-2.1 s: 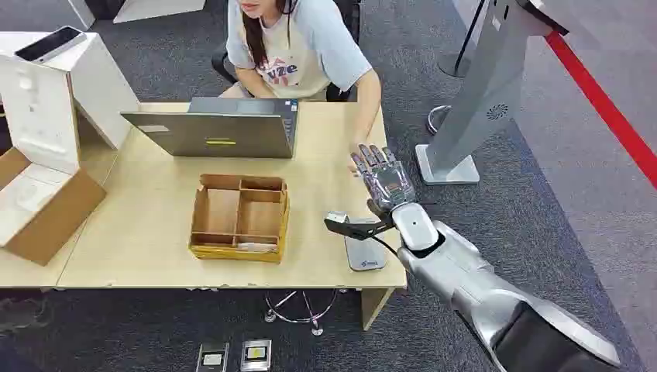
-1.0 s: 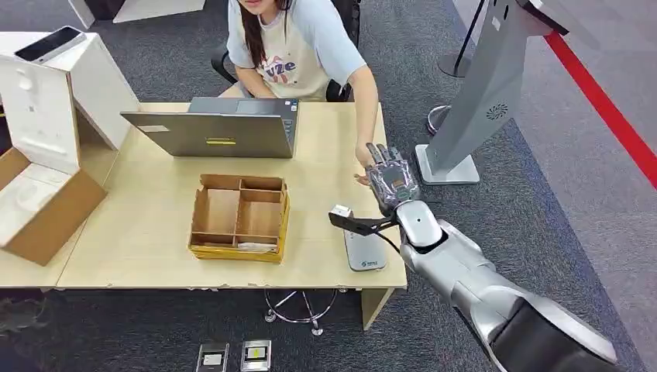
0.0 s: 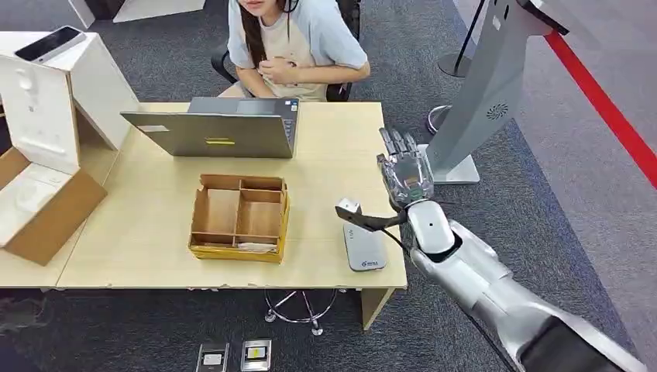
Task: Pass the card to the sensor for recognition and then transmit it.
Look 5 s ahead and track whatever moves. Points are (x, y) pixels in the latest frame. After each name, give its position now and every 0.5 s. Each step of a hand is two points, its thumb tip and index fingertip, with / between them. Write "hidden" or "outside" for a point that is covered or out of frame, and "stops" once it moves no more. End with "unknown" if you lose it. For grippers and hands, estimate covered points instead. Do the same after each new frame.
white card: hidden hidden hidden hidden hidden hidden hidden hidden (370, 228) (371, 237) (370, 254)
right robot hand: (382, 168)/(378, 157) (378, 196)/(376, 188) (373, 223)/(372, 217) (353, 234)/(350, 227) (341, 229)/(337, 222) (344, 225)/(341, 220) (356, 223)/(355, 217) (362, 225)/(360, 217) (367, 229)/(365, 222) (368, 238)/(366, 232) (366, 257)/(362, 250)
human hand on the right: (263, 63)/(259, 70) (263, 74)/(259, 81) (264, 84)/(259, 91) stops

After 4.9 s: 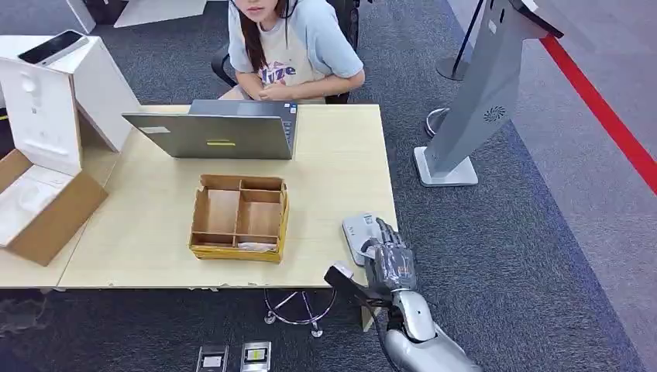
white card: (370, 253) (372, 256) (372, 253) (369, 250) (364, 246) (359, 243) (356, 225) (355, 207) (352, 187) (318, 171) (297, 171)
right robot hand: (365, 255)/(362, 249) (367, 259)/(364, 253) (368, 256)/(365, 249) (365, 253)/(362, 246) (360, 249)/(357, 243) (354, 246)/(351, 240) (350, 228)/(345, 222) (351, 209)/(345, 203) (348, 191)/(342, 184) (318, 175)/(311, 169) (297, 176)/(290, 170)
human hand on the right: (264, 86)/(259, 94) (264, 86)/(259, 94) (264, 86)/(259, 93) (264, 85)/(258, 92) (264, 85)/(258, 92) (264, 84)/(258, 91) (263, 78)/(258, 85) (274, 81)/(271, 88) (335, 154)/(340, 164) (320, 153)/(317, 164) (293, 157)/(296, 169)

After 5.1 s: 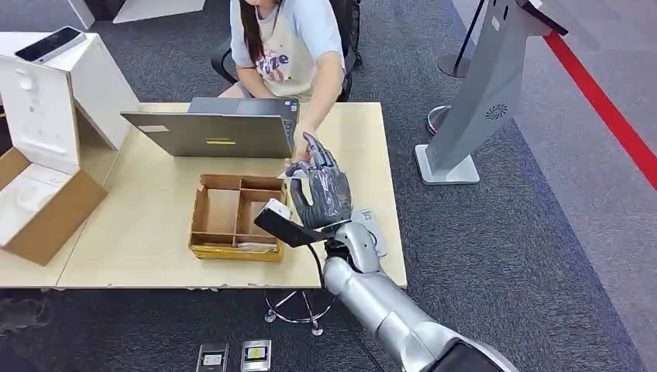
white card: (295, 174) (291, 167) (299, 133) (309, 108) (310, 118) (310, 126) stops
right robot hand: (295, 179)/(287, 173) (285, 187)/(282, 159) (284, 195)/(292, 139) (296, 212)/(305, 149) (305, 250)/(302, 184) (300, 289)/(284, 219) (255, 311)/(228, 242) (216, 295)/(188, 234) (223, 292)/(193, 238) (243, 283)/(216, 231) (264, 270)/(239, 219)
human hand on the right: (287, 162)/(295, 175) (288, 157)/(295, 166) (302, 127)/(304, 134) (314, 103)/(313, 111) (313, 111)/(318, 121) (311, 117)/(321, 129) (306, 119)/(320, 132) (302, 120)/(319, 133) stops

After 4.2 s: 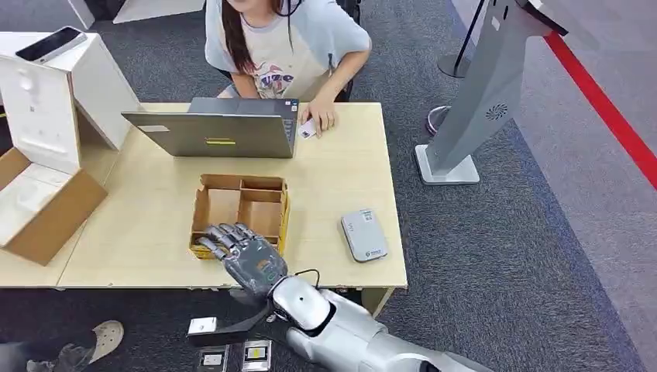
right robot hand: (230, 292)/(200, 239) (250, 278)/(223, 227) (270, 265)/(247, 215) (291, 252)/(270, 202) (284, 251)/(263, 200) (276, 262)/(254, 207) (259, 288)/(234, 229) (221, 312)/(188, 253) (194, 307)/(154, 253) (203, 296)/(164, 244) (234, 275)/(202, 224)

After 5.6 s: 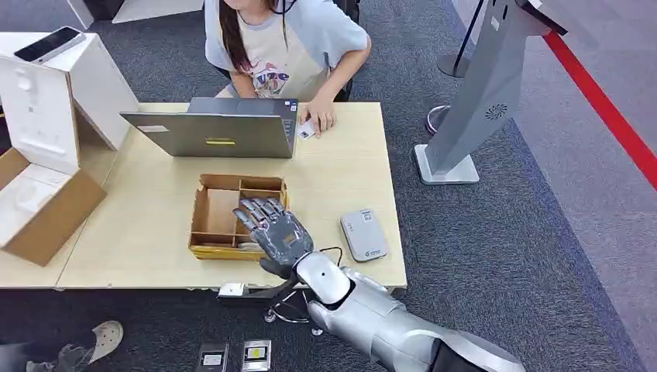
divided cardboard box: (239, 218) (239, 218) (239, 218) (239, 218) (239, 218) (239, 218) (239, 218) (239, 218) (239, 224) (239, 230) (239, 231)
right robot hand: (261, 261)/(234, 211) (239, 244)/(250, 228) (241, 246)/(255, 228) (239, 251)/(241, 214) (248, 273)/(224, 220) (241, 277)/(215, 225) (248, 277)/(224, 225) (255, 277)/(232, 225) (252, 268)/(244, 230) (249, 258)/(255, 235) (248, 255)/(257, 236)

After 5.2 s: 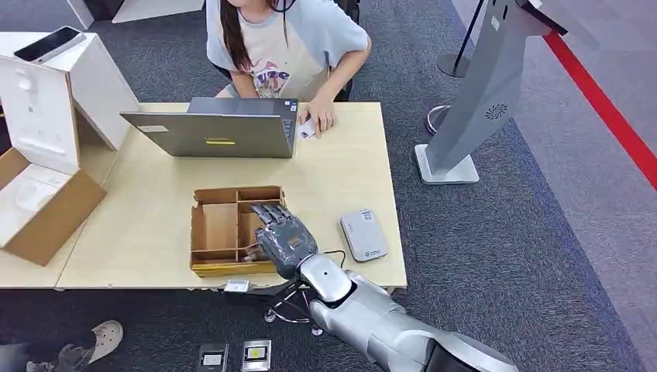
stack of pale cards: (261, 258) (261, 258) (261, 258) (260, 260) (259, 264) (259, 265) (258, 262) (255, 256) (258, 251) (263, 245) (264, 245)
right robot hand: (248, 255)/(257, 235) (251, 245)/(246, 215) (251, 246)/(244, 213) (251, 249)/(238, 217) (253, 255)/(232, 226) (252, 257)/(236, 236) (250, 257)/(230, 235) (246, 254)/(222, 227) (254, 246)/(235, 220) (263, 237)/(246, 211) (265, 236)/(247, 210)
human hand on the right: (300, 122)/(318, 136) (300, 122)/(318, 136) (300, 122)/(318, 136) (301, 123)/(318, 136) (308, 138)/(319, 151) (307, 176)/(313, 187) (276, 202)/(287, 220) (283, 199)/(285, 218) (299, 189)/(301, 202) (320, 164)/(317, 173) (326, 165)/(323, 173)

